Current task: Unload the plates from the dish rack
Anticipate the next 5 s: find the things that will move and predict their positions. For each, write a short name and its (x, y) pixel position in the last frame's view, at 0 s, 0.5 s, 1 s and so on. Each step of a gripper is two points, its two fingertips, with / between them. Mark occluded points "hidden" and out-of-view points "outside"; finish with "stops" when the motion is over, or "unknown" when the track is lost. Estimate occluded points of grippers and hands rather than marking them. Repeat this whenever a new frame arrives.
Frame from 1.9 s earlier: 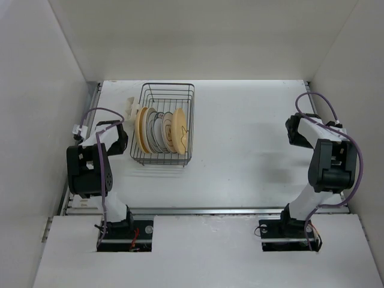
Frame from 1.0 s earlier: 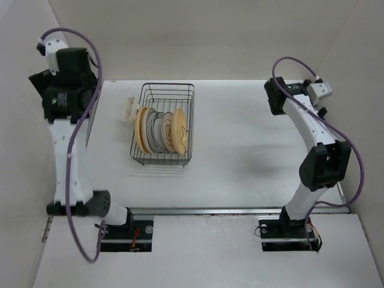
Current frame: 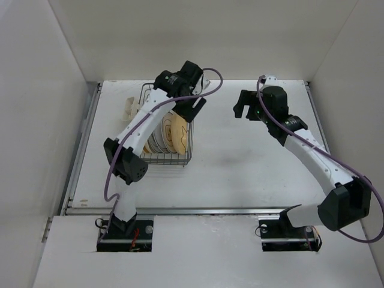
yellow plate: (179, 131) (179, 122) (178, 113) (183, 91) (199, 109) (208, 112) (236, 111) (252, 133) stops
white patterned plate: (171, 132) (171, 132) (171, 132) (171, 132) (171, 132) (171, 132) (171, 132) (171, 132) (171, 132) (172, 131) (172, 108)
robot's left gripper: (172, 108)/(187, 120) (172, 114)/(174, 116) (170, 99)/(171, 100) (168, 65)/(170, 66) (178, 96)/(180, 97) (171, 100)/(190, 105) (151, 102)/(171, 108) (149, 109)/(159, 113) (159, 117)/(170, 123) (166, 122)/(168, 123) (163, 99)/(166, 99)
robot's right gripper: (235, 107)/(255, 108) (237, 114)/(256, 116) (237, 114)/(256, 116) (224, 108)/(240, 109) (215, 109)/(225, 114) (216, 115)/(216, 115) (267, 117)/(267, 117) (267, 138)/(273, 146) (271, 134)/(280, 146) (276, 130)/(285, 142) (257, 118)/(270, 126)

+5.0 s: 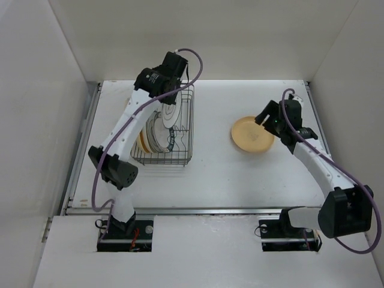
white patterned plate: (172, 107) (193, 108) (200, 121) (213, 132) (226, 157) (224, 166) (223, 170) stops
green-rimmed plate: (163, 132) (163, 132) (163, 132) (163, 132) (163, 132) (163, 132) (163, 132) (163, 132) (163, 132) (161, 126) (168, 117)
robot's left gripper: (163, 99)/(166, 99) (178, 98)/(180, 98) (193, 115)/(195, 115) (162, 103)/(185, 108) (144, 111)/(157, 116) (148, 115)/(161, 121) (152, 118)/(164, 125) (153, 123)/(162, 129) (152, 123)/(155, 124) (159, 113)/(161, 113) (159, 104)/(161, 105)
robot's right gripper: (257, 118)/(270, 126) (225, 110)/(233, 112) (215, 122)/(218, 123) (223, 130)/(223, 130) (239, 154)/(239, 154) (234, 168)/(239, 171) (235, 162)/(249, 169) (236, 158)/(251, 164) (236, 158)/(252, 163) (236, 152)/(253, 157) (235, 143)/(251, 147)

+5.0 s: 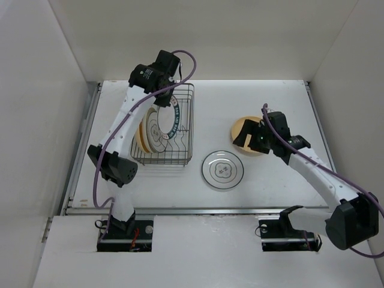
green-rimmed plate: (169, 117) (182, 116) (199, 127) (204, 132) (226, 161) (223, 170) stops
robot's left gripper: (159, 104)/(161, 104) (170, 103)/(172, 103) (184, 111)/(185, 111) (160, 105)/(183, 113) (140, 105)/(159, 113) (130, 105)/(148, 113) (127, 109)/(143, 115) (131, 115)/(144, 120) (133, 118)/(135, 119) (133, 107)/(135, 108) (135, 115)/(138, 116)
robot's right gripper: (234, 142)/(250, 146) (214, 132)/(225, 134) (212, 129)/(212, 129) (225, 132)/(225, 132) (241, 167)/(241, 167) (236, 174)/(247, 178) (235, 170)/(247, 173) (234, 168)/(246, 172) (234, 168)/(246, 171) (233, 160)/(245, 163) (233, 156)/(245, 159)

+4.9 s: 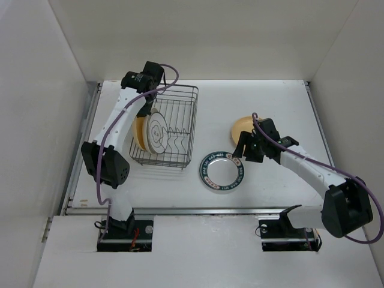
yellow plate: (143, 128) (145, 124) (148, 107) hidden (170, 83) (190, 108) (218, 104) (243, 120) (251, 131) stops
robot's left gripper: (135, 114)/(138, 115) (138, 112)/(141, 114) (131, 91)/(133, 92) (129, 72)/(131, 73) (155, 76)/(157, 77) (173, 93)/(174, 94) (155, 90)/(178, 100) (137, 100)/(158, 111) (135, 100)/(157, 111) (144, 109)/(156, 117) (141, 111)/(149, 116)
robot's right gripper: (233, 156)/(245, 159) (234, 155)/(246, 159) (233, 153)/(245, 157) (222, 128)/(232, 130) (200, 104)/(211, 105) (207, 103)/(207, 103) (233, 109)/(233, 109) (265, 129)/(265, 129) (264, 135)/(274, 143) (266, 134)/(277, 142) (268, 135)/(278, 143)

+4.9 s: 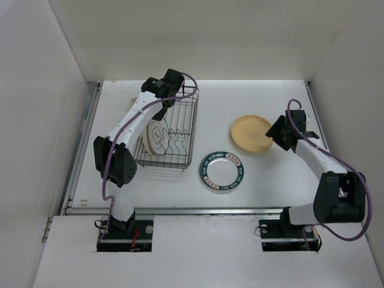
cream plate: (152, 132) (152, 132) (150, 120) (146, 93) hidden (214, 109) (214, 115) (243, 113) (251, 128) (253, 132) (253, 132)
robot's left gripper: (142, 111)/(150, 117) (143, 116)/(148, 119) (141, 104)/(143, 105) (136, 82)/(137, 83) (146, 56)/(148, 57) (194, 97)/(196, 98) (193, 102)/(201, 105) (149, 94)/(170, 107) (140, 111)/(154, 125) (141, 115)/(152, 125) (154, 119)/(156, 120)
robot's right gripper: (268, 135)/(278, 143) (268, 134)/(279, 142) (268, 134)/(278, 142) (265, 134)/(276, 141) (253, 112)/(267, 118) (232, 113)/(243, 116) (232, 118)/(232, 118) (261, 124)/(261, 124) (264, 138)/(275, 148) (262, 139)/(273, 150) (263, 134)/(275, 144)

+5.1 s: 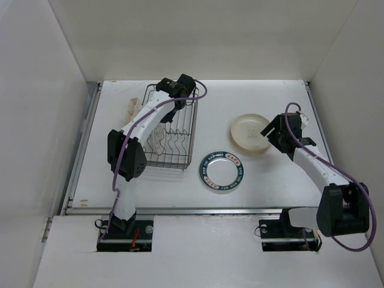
white patterned plate: (158, 133) (158, 128) (162, 110) (179, 107) (213, 126) (207, 130) (225, 147) (227, 168) (224, 169) (220, 169) (220, 169)
robot's left gripper: (154, 120)/(156, 121) (153, 118)/(155, 119) (152, 98)/(154, 99) (173, 93)/(175, 94) (202, 110)/(204, 111) (191, 109)/(203, 115) (170, 98)/(192, 108) (164, 95)/(186, 105) (162, 94)/(184, 104) (158, 92)/(181, 103) (131, 75)/(152, 83)
robot's right gripper: (264, 132)/(275, 142) (265, 128)/(277, 139) (260, 125)/(273, 134) (232, 118)/(243, 121) (222, 125)/(229, 125) (224, 131)/(224, 131) (242, 150)/(242, 150) (241, 167)/(249, 171) (232, 167)/(240, 169) (234, 157)/(251, 161) (323, 114)/(338, 136)

